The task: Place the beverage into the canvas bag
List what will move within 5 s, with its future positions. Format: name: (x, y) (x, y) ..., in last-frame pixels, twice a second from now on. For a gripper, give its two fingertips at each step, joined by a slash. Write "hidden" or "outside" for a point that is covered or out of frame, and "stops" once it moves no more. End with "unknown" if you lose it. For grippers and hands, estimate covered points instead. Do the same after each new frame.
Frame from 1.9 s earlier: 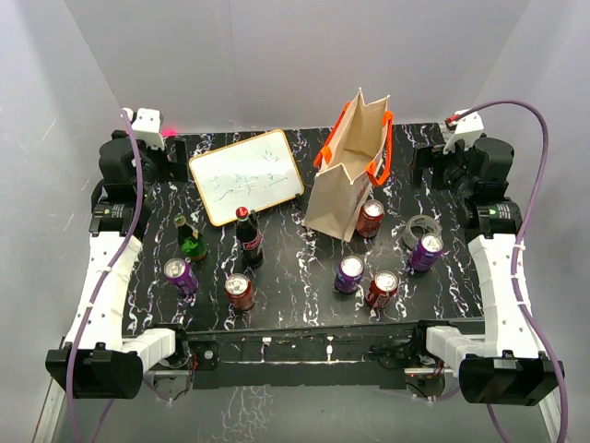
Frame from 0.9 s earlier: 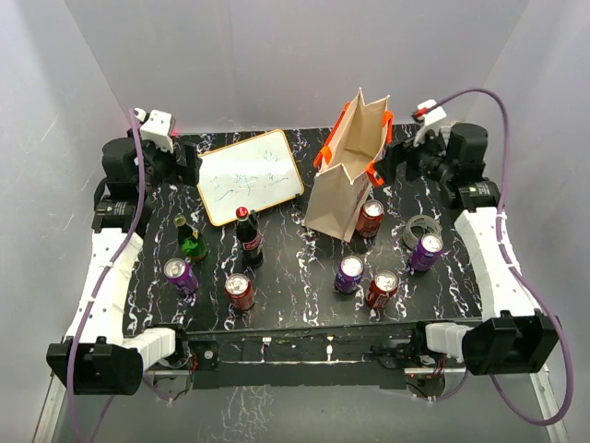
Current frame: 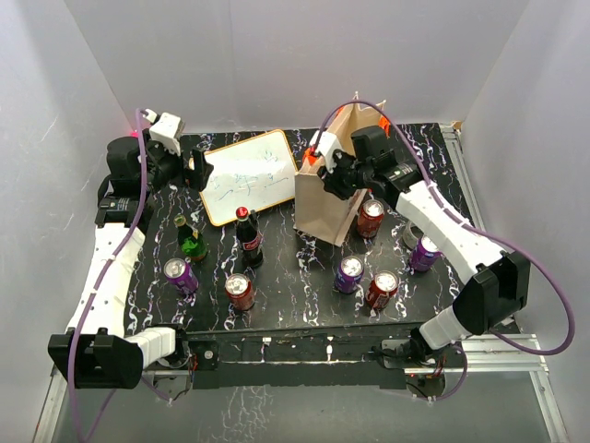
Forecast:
canvas bag with orange handles: (338, 174) (320, 193) stops
purple soda can: (426, 253) (426, 253) (426, 253) (426, 253) (426, 253) (428, 253) (429, 253) (430, 253) (430, 243) (417, 181) (352, 152)
robot's left gripper: (181, 153)/(213, 165) (194, 166)/(223, 180) (216, 163)/(242, 178) (250, 156)/(274, 172) (284, 170)/(306, 186) (286, 172)/(309, 187) (286, 175)/(309, 189) (287, 178)/(309, 193) (287, 176)/(309, 190) (295, 170)/(311, 177) (302, 178)/(310, 182)
robot's right gripper: (324, 189)/(327, 183) (303, 227)/(304, 224) (313, 231)/(322, 204) (396, 204)/(424, 190) (415, 233)/(444, 225) (414, 246)/(442, 237) (419, 241)/(448, 231) (425, 247)/(451, 242) (424, 248)/(447, 243) (428, 179)/(452, 170) (352, 152)/(371, 135)

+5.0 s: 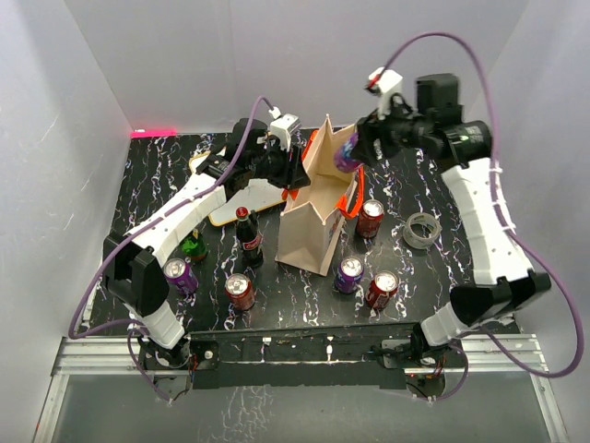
purple soda can: (352, 152) (332, 167) (328, 180) (340, 186) (342, 192) (340, 195) stops
robot's left gripper: (302, 178)/(310, 182) (304, 184)/(305, 184) (304, 190)/(306, 191) (294, 191)/(295, 191) stops
robot's right gripper: (350, 152)/(369, 136) (325, 168)/(342, 151) (320, 179)/(337, 165) (332, 188)/(350, 175) (335, 193)/(352, 179) (335, 199)/(350, 185) (334, 198)/(349, 184) (332, 199)/(350, 183) (330, 200)/(350, 183) (327, 188)/(348, 171) (331, 163)/(355, 143)

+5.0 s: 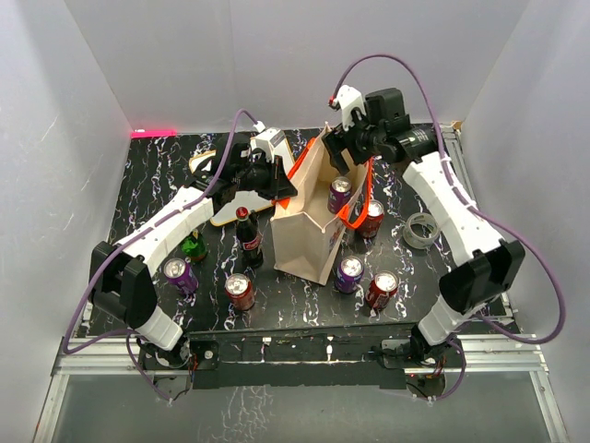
red soda can: (370, 219) (370, 219) (370, 219) (370, 219) (370, 219) (371, 220) (375, 223) (382, 228) (383, 229) (383, 229) (387, 197)
robot's right gripper: (332, 162)/(356, 142) (369, 179)/(398, 162) (376, 220)/(403, 206) (367, 218)/(392, 204) (360, 221)/(382, 209) (363, 221)/(380, 211) (367, 224)/(385, 214) (376, 230)/(395, 220) (375, 231)/(396, 219) (377, 227)/(395, 217) (379, 209)/(399, 200)

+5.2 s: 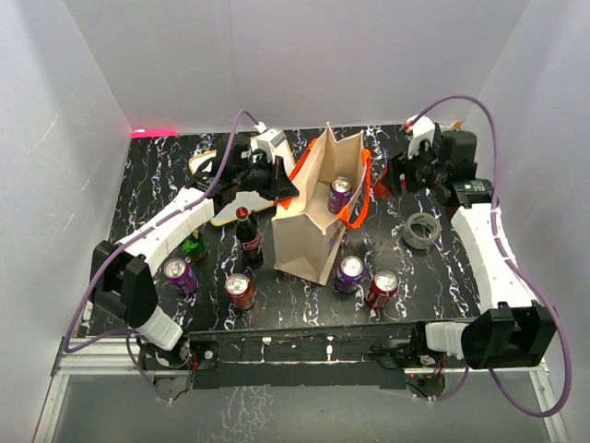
red soda can: (389, 183) (364, 152) (329, 165) (325, 190) (326, 198) (326, 203) stops
robot's right gripper: (384, 178)/(406, 168) (366, 140)/(388, 124) (319, 164)/(335, 147) (318, 191)/(333, 174) (319, 197)/(333, 180) (317, 202)/(331, 186) (318, 206)/(331, 189) (320, 204)/(333, 189) (320, 205)/(333, 190) (321, 206)/(334, 190) (318, 196)/(334, 178)

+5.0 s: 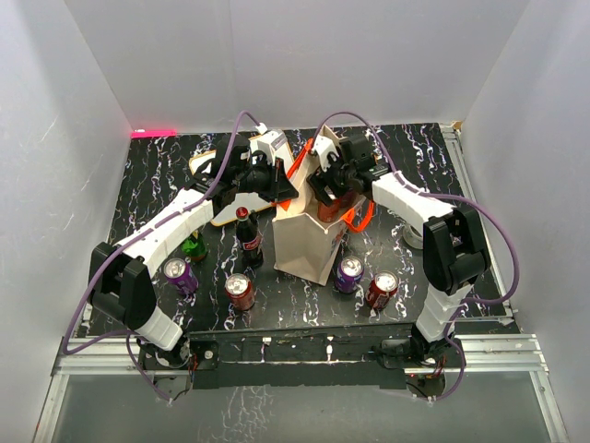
purple soda can: (348, 274) (348, 274) (348, 274) (348, 274) (348, 274) (348, 274) (348, 274) (348, 274) (349, 277) (347, 269) (341, 237)
robot's right gripper: (318, 197)/(334, 178) (318, 188)/(336, 169) (320, 173)/(340, 153) (330, 168)/(351, 146) (365, 223)/(383, 196) (373, 266)/(387, 238) (354, 282)/(361, 251) (348, 288)/(354, 258) (345, 282)/(350, 258) (344, 280)/(348, 256) (346, 248)/(349, 219)

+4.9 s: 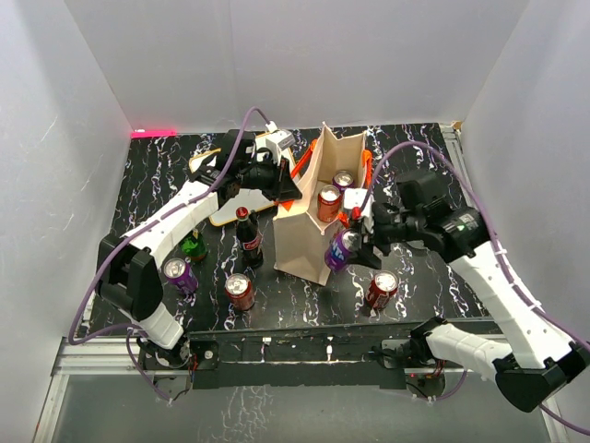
purple soda can: (342, 249) (339, 204) (339, 178) (343, 204) (338, 199) (339, 201) (340, 205) hidden hidden hidden hidden
robot's right gripper: (344, 258)/(348, 230) (342, 213)/(349, 183) (336, 182)/(351, 158) (339, 208)/(352, 187) (332, 201)/(347, 183) (333, 200)/(349, 184) (333, 207)/(349, 191) (332, 215)/(346, 199) (333, 217)/(347, 201) (336, 213)/(350, 197) (337, 208)/(353, 193)

